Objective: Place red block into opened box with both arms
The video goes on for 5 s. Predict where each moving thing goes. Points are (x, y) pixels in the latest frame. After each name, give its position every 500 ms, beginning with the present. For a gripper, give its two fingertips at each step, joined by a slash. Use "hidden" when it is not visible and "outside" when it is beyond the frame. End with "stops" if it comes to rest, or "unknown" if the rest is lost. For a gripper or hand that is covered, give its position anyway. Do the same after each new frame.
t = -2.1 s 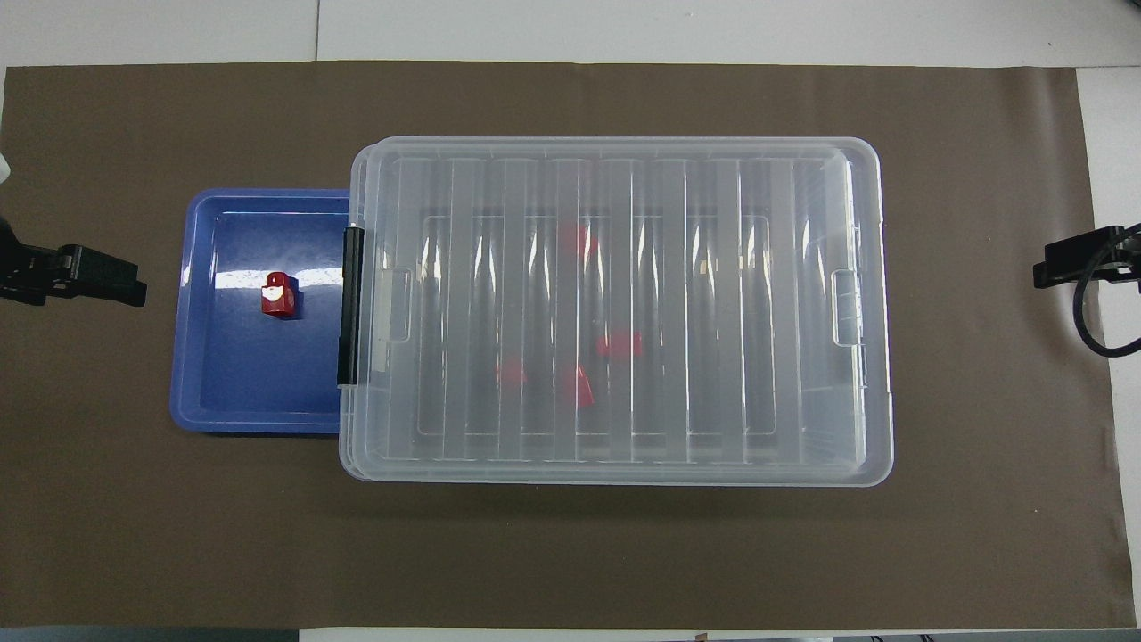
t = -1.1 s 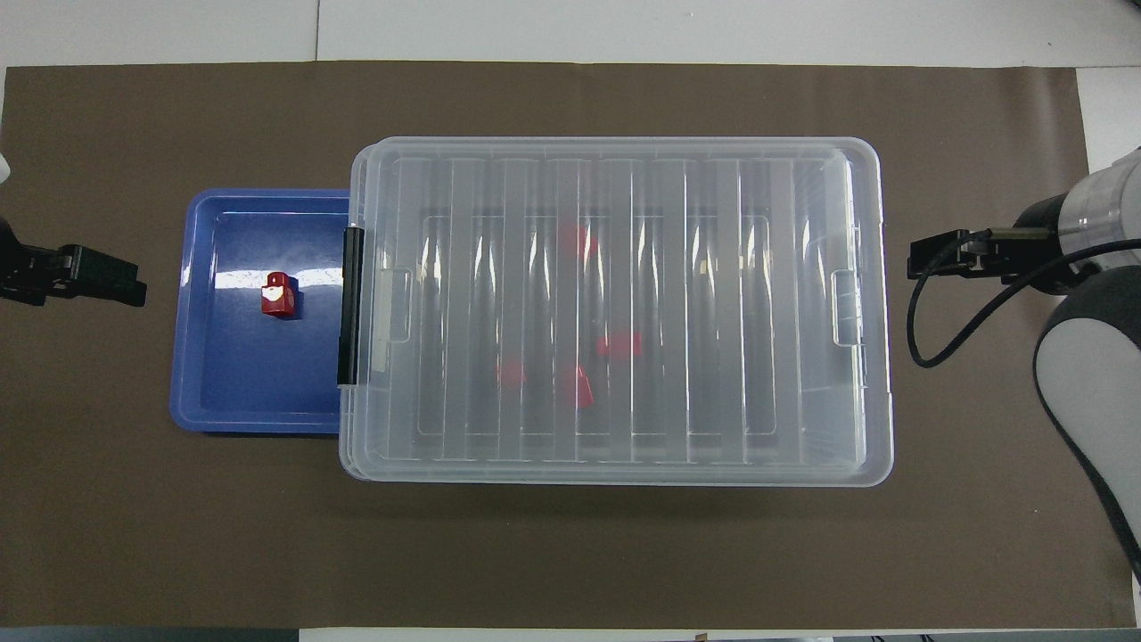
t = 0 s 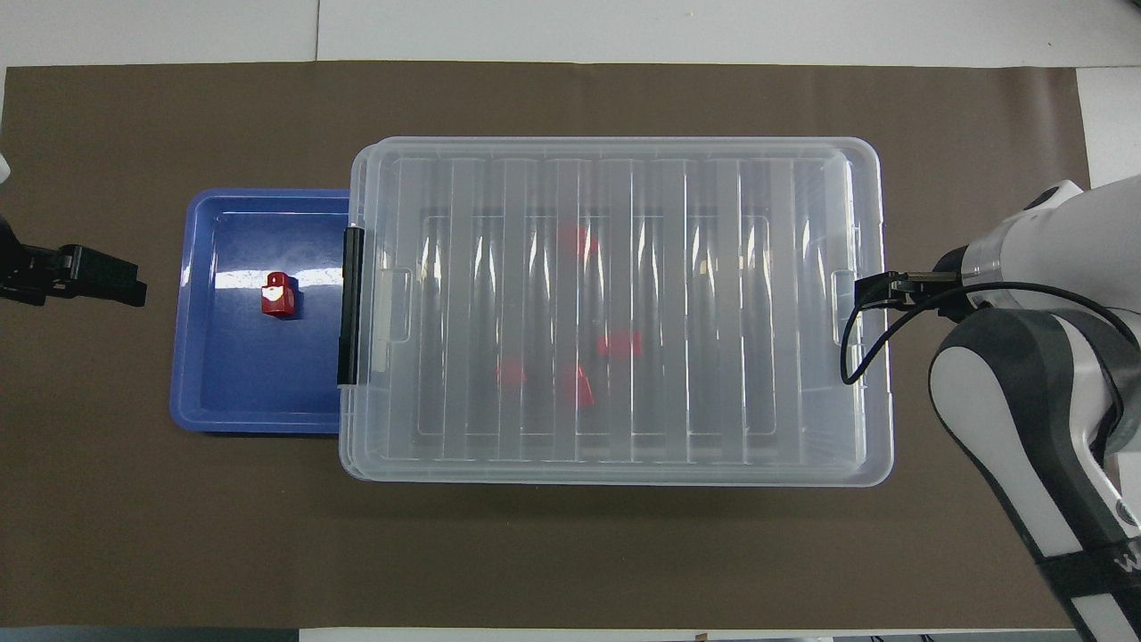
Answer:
clear plastic lid: (624, 310) (642, 310) (685, 310) (727, 310) (764, 312) (791, 312) (810, 312) stops
robot's left gripper: (129, 291)/(34, 292) (129, 291)/(34, 292) (129, 291)/(34, 292) (129, 291)/(34, 292) (129, 291)/(34, 292) (129, 291)/(34, 292) (129, 291)/(34, 292) (129, 292)/(34, 292) (186, 284)/(98, 281) (242, 293)/(168, 291) (285, 285)/(220, 283)
robot's right gripper: (938, 304)/(864, 299) (961, 305)/(887, 302) (997, 302)/(923, 305) (1041, 300)/(968, 307) (1078, 300)/(1005, 311) (1107, 300)/(1034, 314) (1130, 303)/(1056, 319) (1131, 303)/(1058, 319) (1118, 283)/(1042, 301) (1139, 280)/(1050, 290) (1123, 293)/(1031, 299)

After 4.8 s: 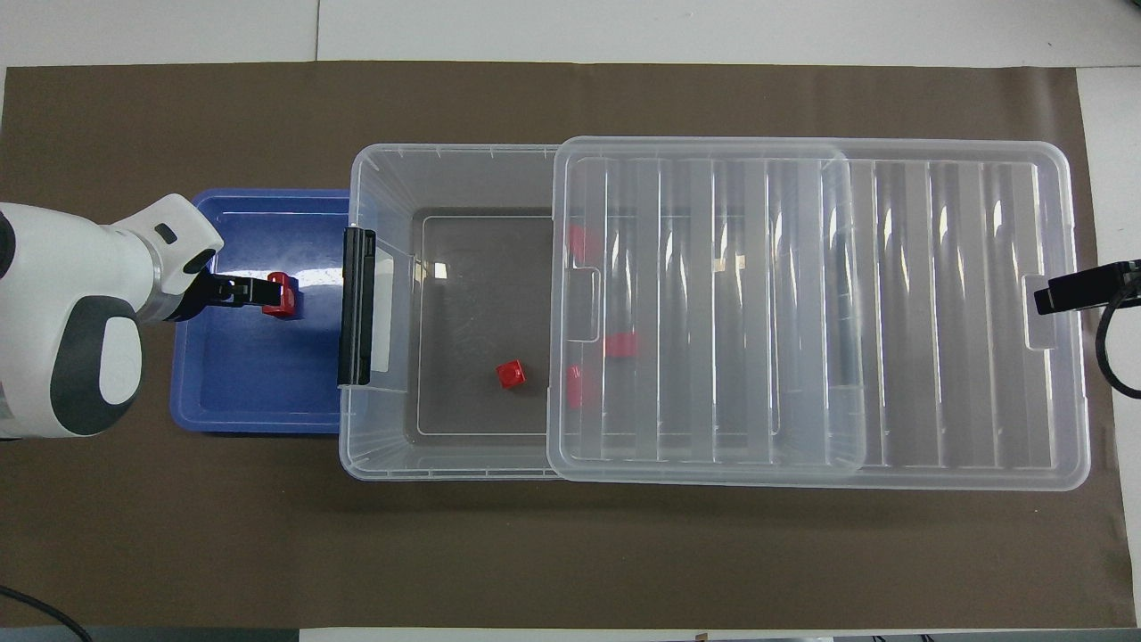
red block: (276, 294) (276, 294) (276, 294) (274, 292) (243, 274) (237, 261) (416, 311) hidden hidden hidden hidden
robot's left gripper: (268, 291)/(200, 289) (293, 286)/(230, 284) (298, 293)/(239, 292) (285, 299)/(263, 300) (250, 281)/(225, 281) (248, 275)/(218, 275) (433, 317)/(404, 316) (471, 298)/(446, 299) (472, 289)/(449, 291) (474, 285)/(452, 289) (489, 281)/(440, 289)
robot's right gripper: (1137, 292)/(1045, 301) (1116, 294)/(1024, 297) (1104, 295)/(1012, 300) (1104, 295)/(1011, 300) (1105, 295)/(1013, 300) (1106, 295)/(1013, 300) (1106, 295)/(1013, 300) (1106, 295)/(1013, 300) (1106, 295)/(1013, 300) (1106, 296)/(1013, 301) (1097, 300)/(1043, 302)

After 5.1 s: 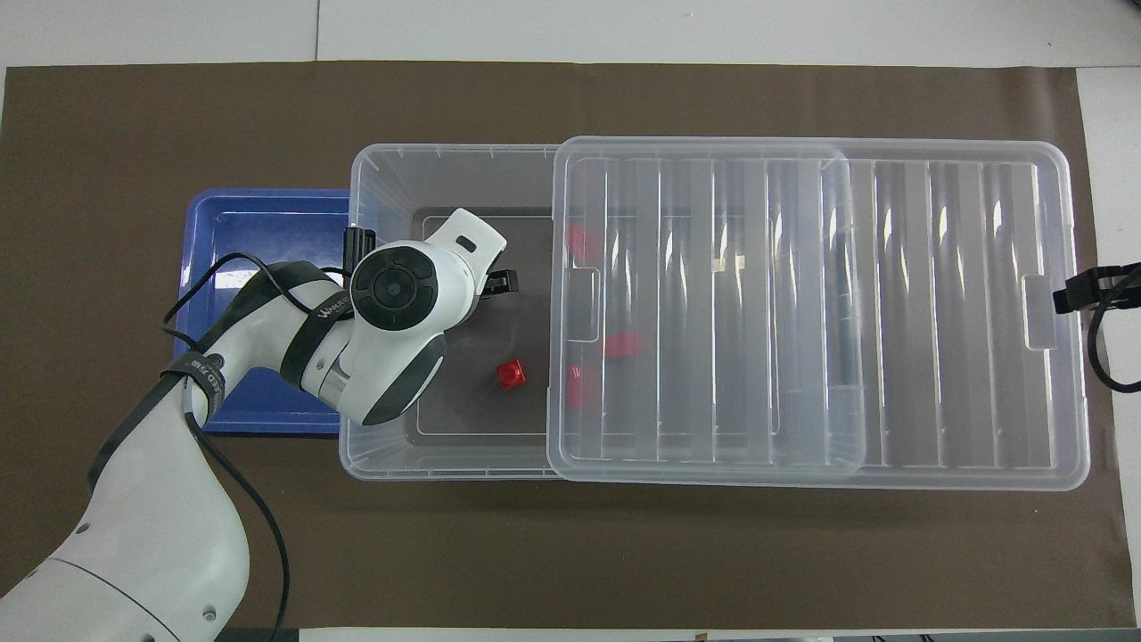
clear plastic lid: (815, 312) (815, 312) (815, 312) (807, 312) (778, 311) (750, 309) (718, 309) (682, 310) (667, 310) (650, 310) (627, 310)
robot's left gripper: (493, 278)/(434, 289) (481, 266)/(414, 278) (463, 283)/(388, 292) (333, 288)/(249, 290) (215, 273)/(123, 272) (177, 269)/(81, 270) (174, 271)/(79, 274) (142, 269)/(46, 274) (74, 280)/outside (86, 277)/outside (97, 282)/(0, 282)
robot's right gripper: (1101, 299)/(1062, 301) (1116, 309)/(1116, 309) (1099, 305)/(1099, 305) (1077, 299)/(1077, 299) (1046, 294)/(1045, 294) (1008, 290)/(1007, 290) (981, 289)/(980, 289) (943, 295)/(943, 295) (930, 297)/(929, 297) (909, 299)/(909, 299) (889, 300)/(888, 300)

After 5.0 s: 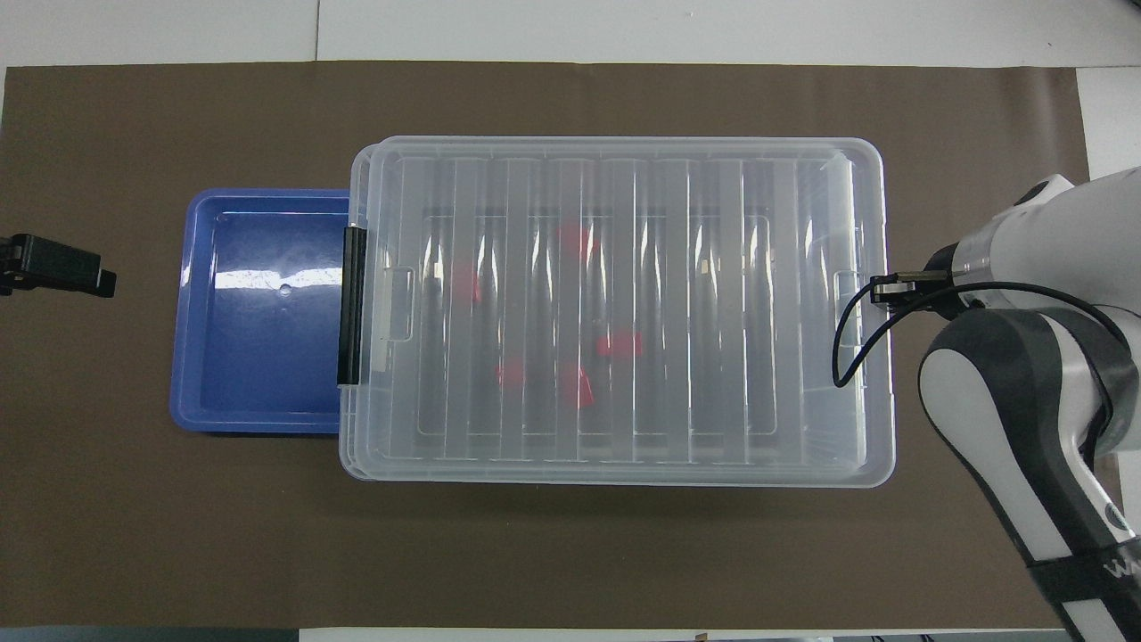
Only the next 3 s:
robot's right gripper: (889, 300)/(888, 300) (886, 301)/(886, 301) (881, 301)/(881, 301) (947, 299)/(946, 299) (1044, 324)/(1031, 322) (1119, 303)/(1031, 302) (1123, 291)/(1026, 289)

